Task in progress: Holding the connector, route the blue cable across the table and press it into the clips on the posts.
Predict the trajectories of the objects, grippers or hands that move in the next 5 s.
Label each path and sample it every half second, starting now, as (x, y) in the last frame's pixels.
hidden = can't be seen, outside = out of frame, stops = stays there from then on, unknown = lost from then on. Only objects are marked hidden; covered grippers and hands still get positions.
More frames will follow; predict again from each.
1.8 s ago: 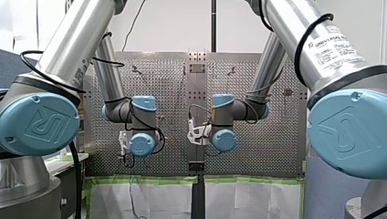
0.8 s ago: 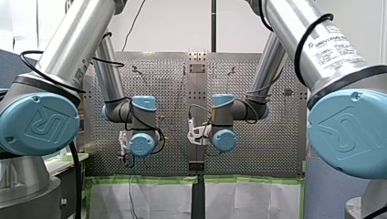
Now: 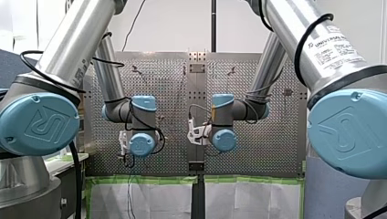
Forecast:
thin blue cable with connector: (135, 177) (135, 177) (135, 178) (134, 178) (135, 174) (133, 167) (129, 160) (126, 154) (124, 148) (122, 145) (123, 145)
robot's left gripper: (158, 132) (158, 132) (157, 137) (156, 139) (159, 130) (150, 114) (139, 102) (136, 89) (128, 75) (128, 67) (127, 70)
robot's right gripper: (207, 130) (207, 145) (208, 147) (208, 147) (201, 139) (192, 113) (184, 81) (176, 80) (173, 75) (170, 75) (168, 76)

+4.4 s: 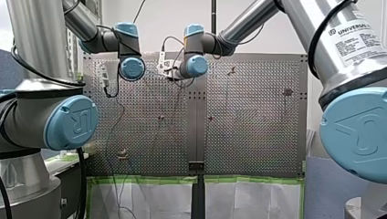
robot's left gripper: (127, 66) (128, 69) (127, 70) (125, 67) (124, 67) (122, 74) (125, 72) (122, 73) (122, 77) (126, 76) (126, 77)
robot's right gripper: (170, 76) (169, 75) (166, 75) (162, 74) (163, 73) (164, 73) (169, 74) stops

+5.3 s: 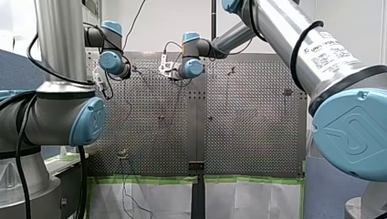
thin blue cable with connector: (126, 144) (126, 144) (126, 143) (126, 143) (126, 143) (126, 144) (126, 144) (126, 145) (128, 144) (130, 141) (130, 136)
robot's left gripper: (127, 71) (132, 64) (141, 68) (145, 66) (147, 69) (147, 69) (145, 70) (143, 79) (143, 88) (144, 103) (144, 117)
robot's right gripper: (171, 76) (171, 76) (172, 75) (172, 76) (173, 76) (173, 76) (173, 76) (173, 79) (175, 94) (178, 103) (179, 115)

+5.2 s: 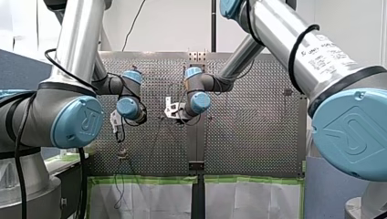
thin blue cable with connector: (131, 134) (131, 132) (133, 129) (135, 127) (137, 125) stops
robot's left gripper: (144, 117) (145, 120) (147, 120) (149, 117) (150, 115) (148, 117) (146, 115) (149, 117) (159, 114) (168, 111) (172, 112)
robot's right gripper: (179, 120) (180, 118) (184, 117) (190, 117) (195, 116) (195, 116) (195, 117) (195, 117) (198, 117) stops

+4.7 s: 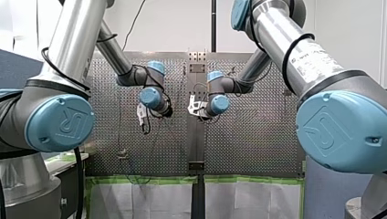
thin blue cable with connector: (138, 124) (138, 124) (138, 124) (138, 124) (138, 124) (138, 123) (139, 122) (140, 119) (141, 114) (142, 110) (143, 107)
robot's left gripper: (170, 110) (173, 115) (175, 117) (176, 117) (175, 116) (175, 116) (174, 110) (175, 96) (176, 81) (173, 66) (171, 72)
robot's right gripper: (200, 117) (200, 117) (200, 117) (200, 117) (200, 117) (200, 116) (201, 109) (201, 96) (200, 85) (201, 66) (206, 58)

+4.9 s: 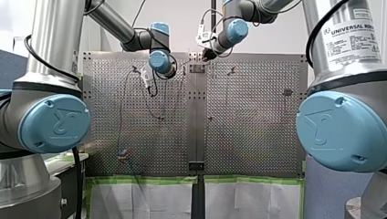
robot's left gripper: (172, 71) (172, 70) (173, 68) (175, 69) (174, 74) (172, 74) (172, 77) (172, 80) (174, 73) (180, 57) (192, 57)
robot's right gripper: (205, 56) (205, 68) (206, 67) (207, 71) (212, 75) (217, 73) stops

